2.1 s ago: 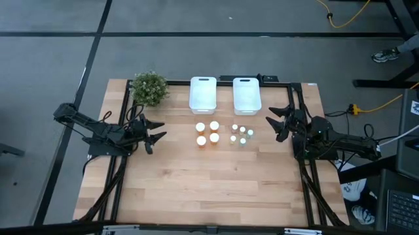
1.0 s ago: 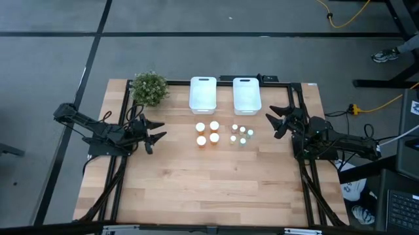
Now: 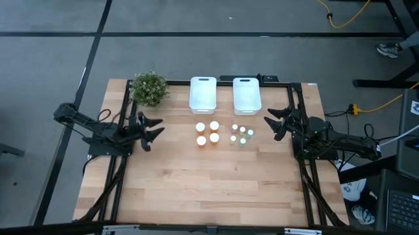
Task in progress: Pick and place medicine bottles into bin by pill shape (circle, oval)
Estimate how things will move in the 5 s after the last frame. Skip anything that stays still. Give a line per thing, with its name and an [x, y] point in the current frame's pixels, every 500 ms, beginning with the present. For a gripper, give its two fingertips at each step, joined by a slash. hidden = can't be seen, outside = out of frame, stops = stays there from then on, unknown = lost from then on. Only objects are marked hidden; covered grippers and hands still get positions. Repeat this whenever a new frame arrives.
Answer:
robot's left gripper: [163, 120]/[164, 128] [159, 118]/[159, 125] [174, 121]/[174, 131] [194, 122]/[197, 131] [194, 114]/[198, 122] [194, 110]/[198, 118] stops
robot's right gripper: [264, 117]/[268, 110] [265, 117]/[268, 109] [265, 115]/[270, 108] [264, 122]/[265, 114] [266, 123]/[267, 114] [259, 136]/[262, 127] [255, 141]/[258, 132] [249, 137]/[253, 127] stops

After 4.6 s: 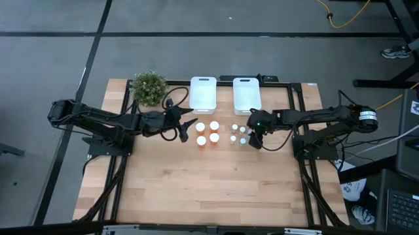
robot's right gripper: [249, 135]/[252, 129] [250, 136]/[252, 129] [248, 137]/[250, 131] [249, 136]/[251, 130] [249, 135]/[250, 130] [251, 124]/[253, 120] [244, 92]/[246, 88] [246, 91]/[249, 87] stops

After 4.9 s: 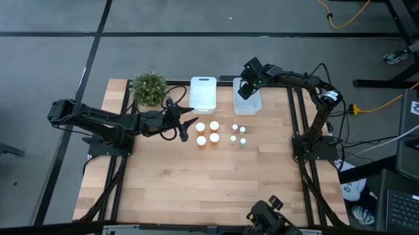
robot's right gripper: [246, 88]/[249, 85] [245, 88]/[249, 85] [243, 88]/[250, 82] [242, 96]/[247, 90] [253, 124]/[255, 116] [261, 138]/[265, 131] [256, 140]/[259, 133] [252, 135]/[255, 128] [250, 136]/[255, 126] [251, 137]/[257, 128] [243, 135]/[248, 126]

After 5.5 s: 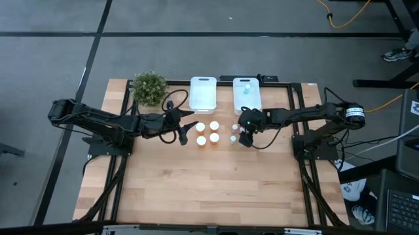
small white-capped bottle: [242, 131] hidden hidden hidden hidden hidden hidden hidden hidden [245, 99] [245, 99]
robot's right gripper: [240, 134]/[244, 125] [241, 133]/[244, 127] [241, 132]/[243, 128] [240, 114]/[242, 110] [241, 93]/[244, 89] [245, 97]/[248, 94] [244, 99]/[248, 95] [242, 99]/[246, 94] [241, 132]/[242, 125] stops

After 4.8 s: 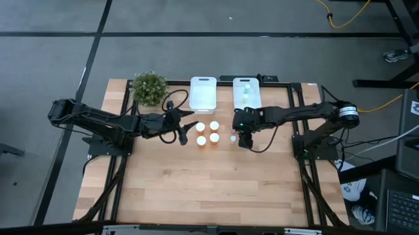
robot's right gripper: [239, 134]/[240, 127] [238, 133]/[240, 125] [236, 131]/[237, 124] [233, 132]/[235, 125] [232, 131]/[234, 124] [232, 129]/[233, 125] [235, 118]/[236, 113] [248, 92]/[251, 88] [254, 94]/[257, 91] [251, 96]/[254, 93] [250, 99]/[253, 96]

